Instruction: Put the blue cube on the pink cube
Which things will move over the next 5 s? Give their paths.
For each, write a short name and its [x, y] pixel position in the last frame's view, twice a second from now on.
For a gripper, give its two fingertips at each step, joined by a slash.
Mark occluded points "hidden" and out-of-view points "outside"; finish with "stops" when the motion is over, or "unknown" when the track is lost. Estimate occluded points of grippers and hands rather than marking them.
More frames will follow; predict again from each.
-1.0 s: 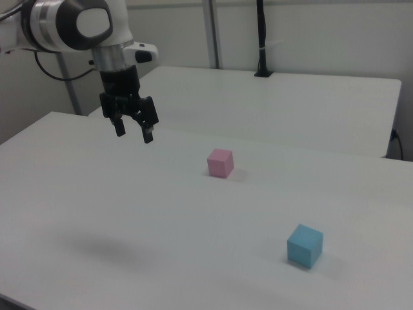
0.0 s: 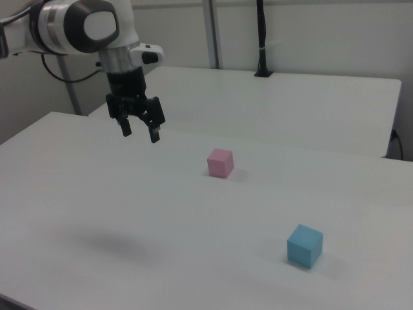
blue cube: [305, 246] [305, 246] [305, 246] [305, 246] [305, 246] [303, 234] [281, 199] [236, 144] [224, 139] [221, 144] [219, 147]
gripper: [156, 141]/[130, 135] [230, 164]/[201, 157] [294, 213]/[263, 202] [312, 232]/[282, 219] [318, 244]/[286, 232] [318, 255]/[293, 246] [298, 199]/[279, 193] [242, 148]/[226, 143] [233, 146]/[219, 141] [227, 149]/[213, 145] [229, 153]/[206, 148]

